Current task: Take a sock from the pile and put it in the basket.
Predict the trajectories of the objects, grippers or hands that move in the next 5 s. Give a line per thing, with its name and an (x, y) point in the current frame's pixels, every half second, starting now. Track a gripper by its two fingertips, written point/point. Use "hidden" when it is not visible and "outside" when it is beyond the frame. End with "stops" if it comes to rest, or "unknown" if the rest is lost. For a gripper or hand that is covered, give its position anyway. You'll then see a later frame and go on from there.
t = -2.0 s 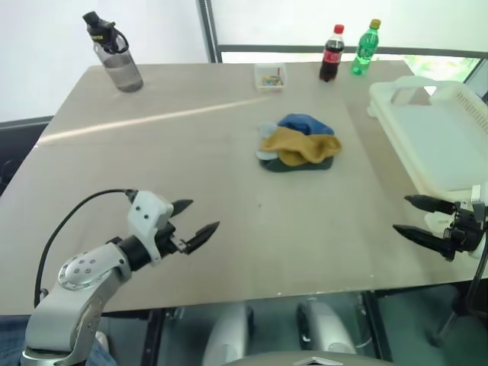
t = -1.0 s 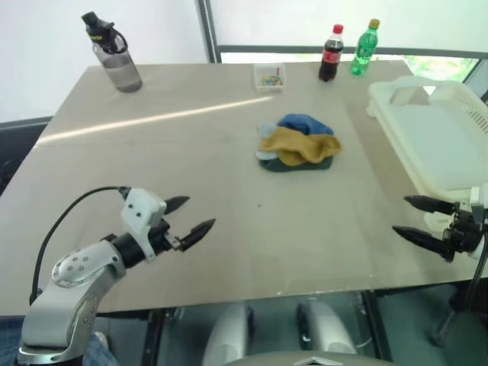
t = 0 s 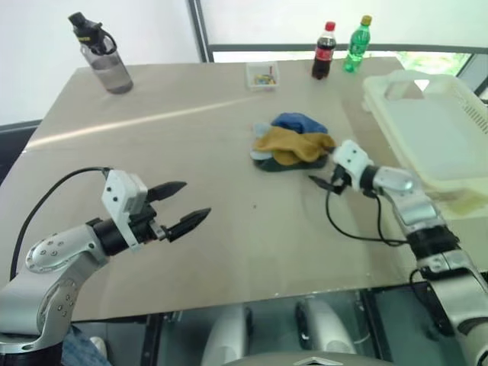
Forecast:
mustard yellow sock: (294, 144) (288, 144) (284, 159) (278, 215) (287, 217) (292, 218) (293, 218) (293, 218) (294, 219) (321, 188) (295, 210)
left gripper: (187, 183)/(211, 208) (186, 182)/(210, 206) (188, 180)/(213, 205) (192, 183)/(216, 209) (192, 184)/(215, 210) (194, 183)/(216, 210) (202, 190)/(222, 218) (246, 200)/(260, 228) (259, 208)/(270, 237) (262, 205)/(274, 234) (242, 194)/(254, 222)
right gripper: (324, 149)/(308, 176) (316, 151)/(299, 165) (309, 175)/(304, 179) (307, 231)/(305, 236) (319, 225)/(318, 229) (331, 209)/(329, 237) (342, 206)/(330, 225) (340, 208)/(325, 219) (335, 214)/(329, 218) (347, 173)/(344, 176) (294, 203)/(292, 206)

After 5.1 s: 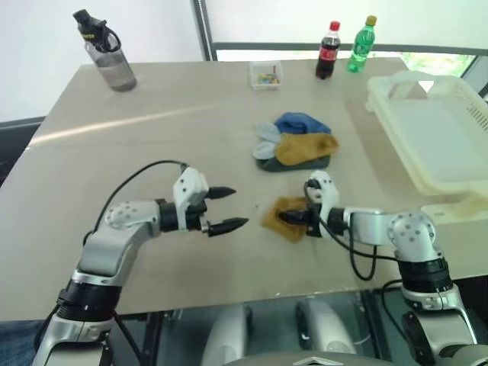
mustard yellow sock: (287, 218) (283, 215) (285, 213) (285, 212) (284, 212) (282, 212) (280, 212) (277, 218) (279, 220) stops
left gripper: (236, 191)/(249, 220) (231, 184)/(243, 215) (242, 182)/(254, 214) (260, 183)/(270, 216) (268, 188)/(275, 216) (259, 201)/(265, 219) (250, 213)/(254, 221) (240, 221)/(242, 232) (250, 203)/(258, 235) (271, 191)/(283, 221) (261, 196)/(270, 228)
right gripper: (280, 213)/(278, 216) (270, 193)/(269, 197) (280, 188)/(278, 192) (296, 195)/(294, 199) (305, 197)/(302, 200) (304, 197)/(302, 200) (304, 197)/(301, 200) (305, 203)/(303, 205) (308, 203)/(305, 205) (307, 201)/(305, 203) (310, 199)/(308, 202)

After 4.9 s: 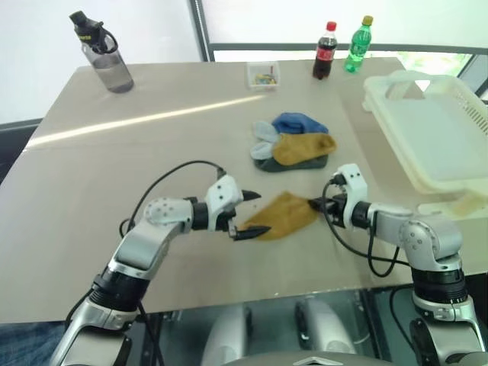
mustard yellow sock: (281, 217) (281, 213) (286, 213) (286, 215) (286, 216) (286, 216) (286, 216) (286, 216) (287, 217) (293, 225) (293, 225)
mustard yellow sock: (304, 148) (304, 148) (304, 148) (304, 148) (304, 148) (304, 148) (302, 148) (301, 148) (305, 165) (331, 190) (311, 190)
dark green sock: (292, 159) (292, 159) (292, 159) (292, 159) (292, 159) (292, 159) (292, 159) (292, 159) (292, 159) (298, 166) (298, 166)
left gripper: (262, 196)/(271, 227) (258, 198)/(265, 232) (258, 191)/(265, 223) (256, 189)/(264, 220) (240, 165)/(255, 194) (235, 153)/(253, 179) (233, 150)/(252, 173) (234, 151)/(255, 174) (234, 153)/(255, 175) (240, 156)/(259, 179) (241, 156)/(260, 179)
right gripper: (310, 200)/(307, 202) (313, 198)/(311, 201) (320, 208)/(319, 210) (335, 201)/(323, 204) (339, 163)/(332, 165) (333, 142)/(328, 146) (330, 143)/(325, 148) (328, 146)/(325, 149) (333, 172)/(331, 175) (365, 193)/(363, 195) (310, 190)/(308, 192)

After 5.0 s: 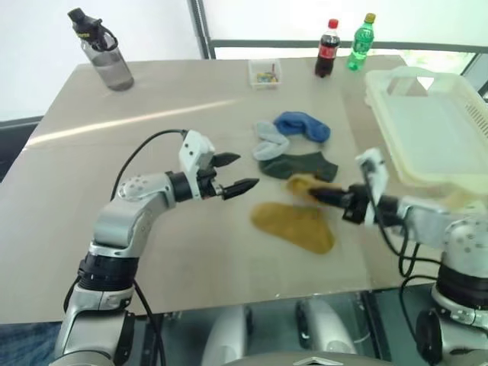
mustard yellow sock: (311, 190) (297, 198) (297, 202) (296, 202) (298, 203) stops
left gripper: (241, 156)/(260, 179) (241, 156)/(259, 180) (246, 159)/(263, 183) (261, 193)/(273, 212) (277, 193)/(283, 199) (281, 197)/(286, 200) (273, 203)/(278, 206) (272, 199)/(277, 201) (274, 210)/(279, 213) (274, 219)/(278, 222) (276, 214)/(281, 217)
right gripper: (310, 190)/(308, 192) (294, 192)/(292, 194) (322, 185)/(317, 188) (345, 191)/(339, 194) (341, 191)/(336, 194) (327, 193)/(323, 196) (327, 197)/(324, 199) (330, 191)/(328, 194) (329, 195)/(327, 197) stops

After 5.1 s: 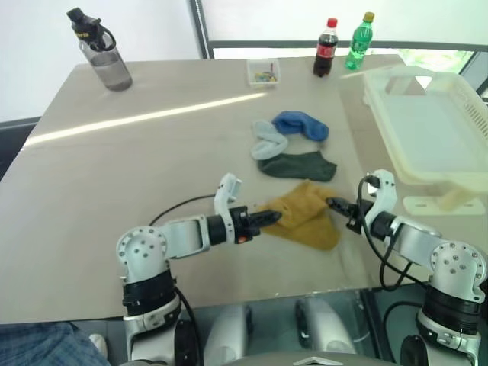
mustard yellow sock: (300, 205) (300, 201) (300, 216) (300, 217) (301, 218) (298, 222) (298, 223) (298, 223) (300, 224) stops
left gripper: (277, 212)/(282, 215) (274, 198)/(277, 201) (268, 214)/(270, 217) (267, 214)/(269, 216) (266, 209)/(269, 211) (264, 208)/(266, 211) (264, 209)/(266, 212) (266, 211)/(268, 213) (269, 212)/(271, 214) (266, 212)/(274, 216) (255, 208)/(269, 214)
right gripper: (328, 198)/(326, 201) (323, 196)/(321, 198) (326, 209)/(323, 211) (328, 215)/(325, 217) (332, 222)/(329, 224) (325, 234)/(322, 236) (333, 240)/(329, 242) (337, 228)/(327, 230) (337, 212)/(321, 221) stops

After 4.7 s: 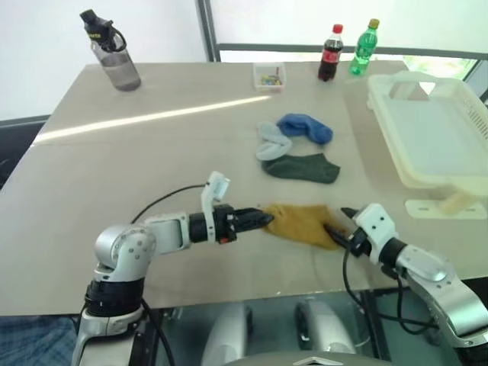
mustard yellow sock: (301, 226) (301, 226) (303, 226) (306, 225) (310, 223) stops
mustard yellow sock: (302, 225) (302, 225) (303, 224) (307, 223) (310, 222) stops
left gripper: (264, 211)/(274, 217) (250, 206)/(266, 212) (256, 207)/(273, 212) (272, 207)/(285, 213) (288, 207)/(297, 213) (303, 211)/(311, 216) (310, 212)/(317, 217) (311, 211)/(319, 217) (309, 212)/(317, 217) (303, 211)/(312, 221) (280, 182)/(291, 200)
right gripper: (340, 208)/(323, 224) (339, 209)/(322, 225) (338, 208)/(321, 224) (336, 206)/(319, 222) (334, 204)/(318, 221) (337, 194)/(319, 210) (343, 193)/(321, 207) (335, 199)/(314, 213) (333, 208)/(310, 220) (329, 210)/(307, 225) (328, 210)/(306, 226)

